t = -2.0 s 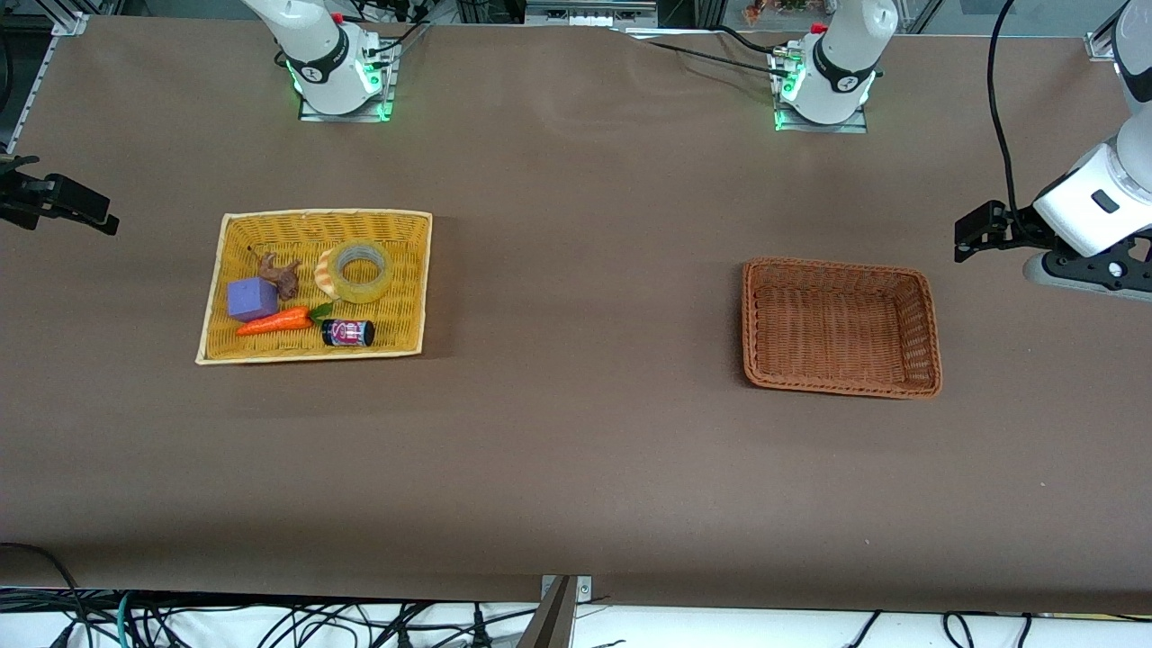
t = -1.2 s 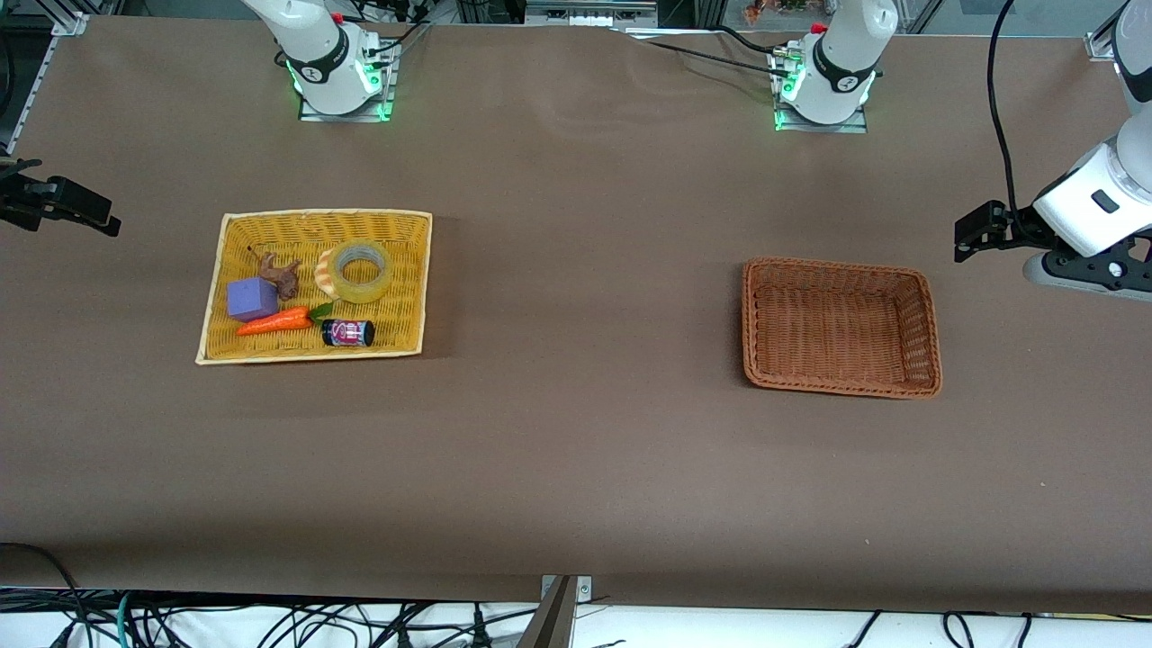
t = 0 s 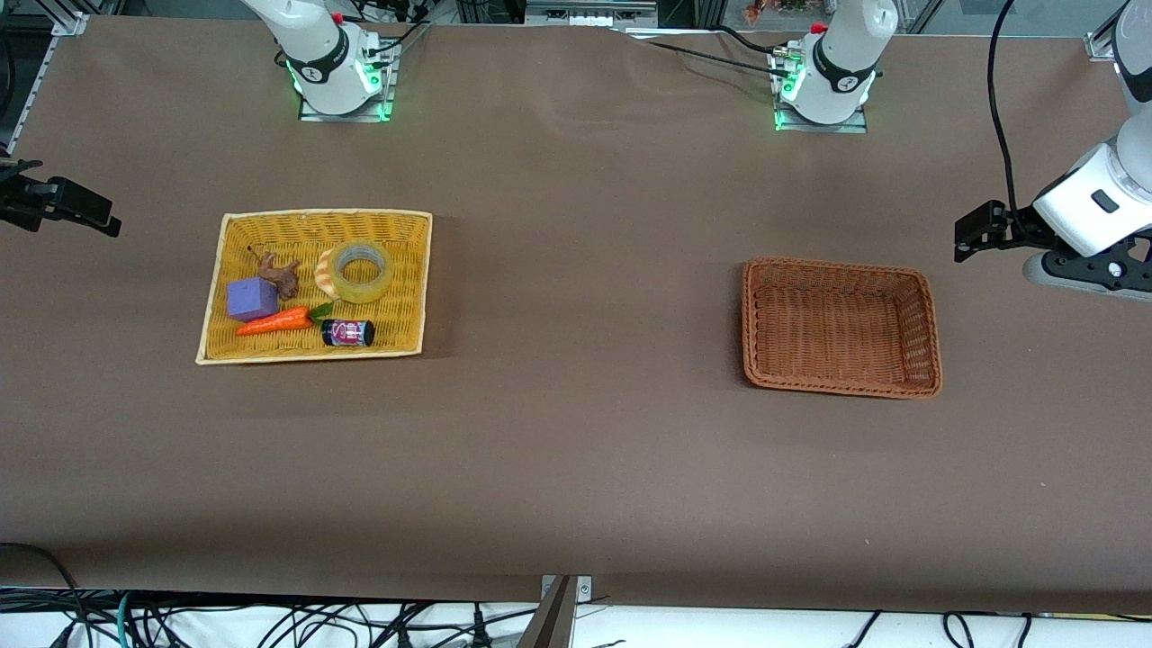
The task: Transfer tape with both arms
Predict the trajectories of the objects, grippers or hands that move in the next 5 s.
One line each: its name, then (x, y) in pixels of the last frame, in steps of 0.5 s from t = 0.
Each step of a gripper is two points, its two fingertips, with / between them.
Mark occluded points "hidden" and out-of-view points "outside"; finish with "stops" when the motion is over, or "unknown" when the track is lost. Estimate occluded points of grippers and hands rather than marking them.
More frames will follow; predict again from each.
yellow tape roll: (360, 272) (360, 272) (360, 272) (360, 272) (360, 272) (360, 272) (360, 275) (359, 280) (358, 284) (432, 292) (508, 300)
robot's right gripper: (41, 224)/(114, 229) (43, 225)/(116, 230) (112, 263)/(178, 264) (227, 284)/(282, 286) (291, 269)/(341, 272) (300, 268)/(348, 272) (311, 278)/(358, 281) (329, 283)/(345, 284) (325, 284)/(337, 285) (412, 279)/(424, 281) (535, 302)/(547, 306)

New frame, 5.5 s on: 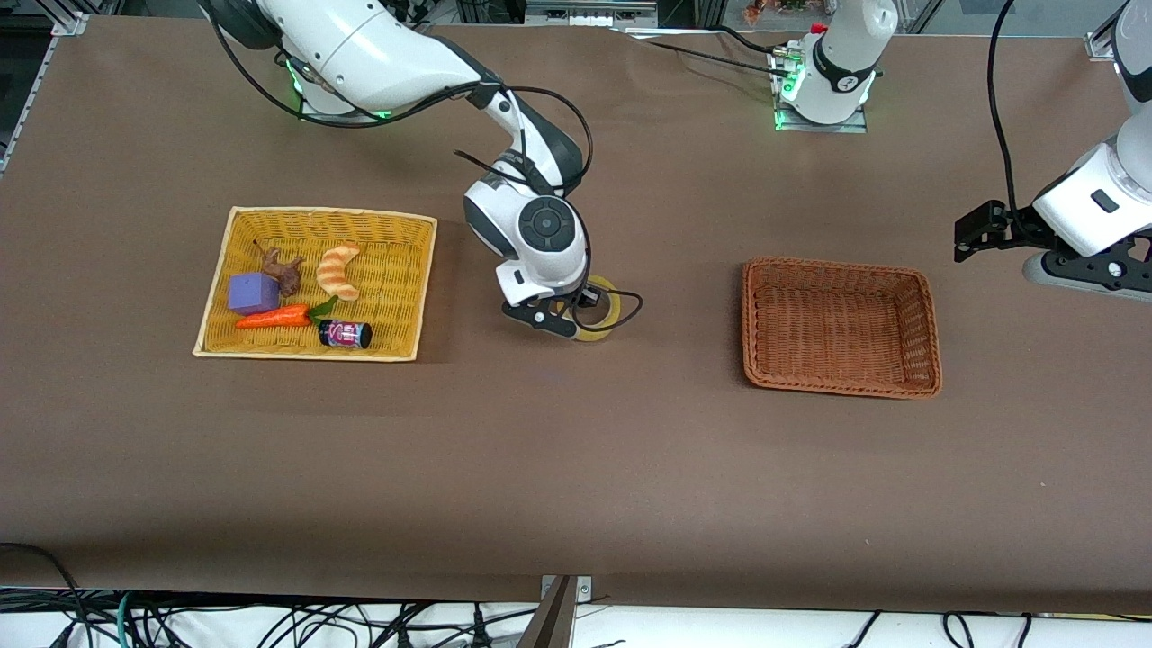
yellow tape roll: (590, 308) (590, 309) (590, 310) (590, 310) (590, 310) (590, 310) (590, 310) (590, 309) (616, 313) (705, 319) (798, 324)
robot's left gripper: (956, 260)/(1030, 274) (956, 260)/(1030, 274) (956, 260)/(1030, 274) (951, 258)/(1025, 272) (822, 249)/(884, 271) (674, 283)/(729, 303) (602, 309)/(648, 329) (588, 311)/(624, 328) (602, 323)/(613, 327) (735, 330)/(748, 335) (828, 331)/(840, 337)
robot's right gripper: (559, 300)/(569, 304) (562, 301)/(573, 305) (540, 301)/(576, 312) (383, 325)/(447, 326) (180, 333)/(252, 328) (82, 308)/(153, 309) (9, 230)/(87, 238) (37, 203)/(114, 206) (38, 221)/(113, 223) stops

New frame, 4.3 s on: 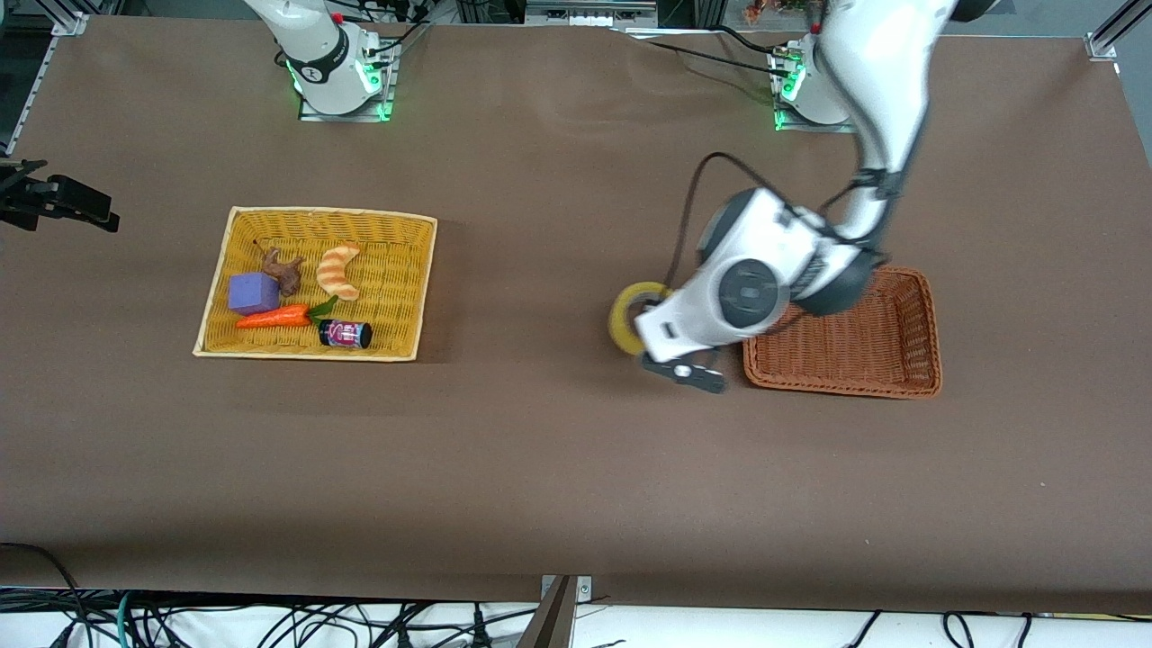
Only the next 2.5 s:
yellow tape roll: (643, 319) (785, 321) (818, 327) (839, 331) stops
robot's left gripper: (661, 328)/(673, 332) (810, 331)/(822, 337) (853, 341)/(864, 347) (834, 333)/(880, 358) (909, 303)/(984, 324) (912, 260)/(984, 269)

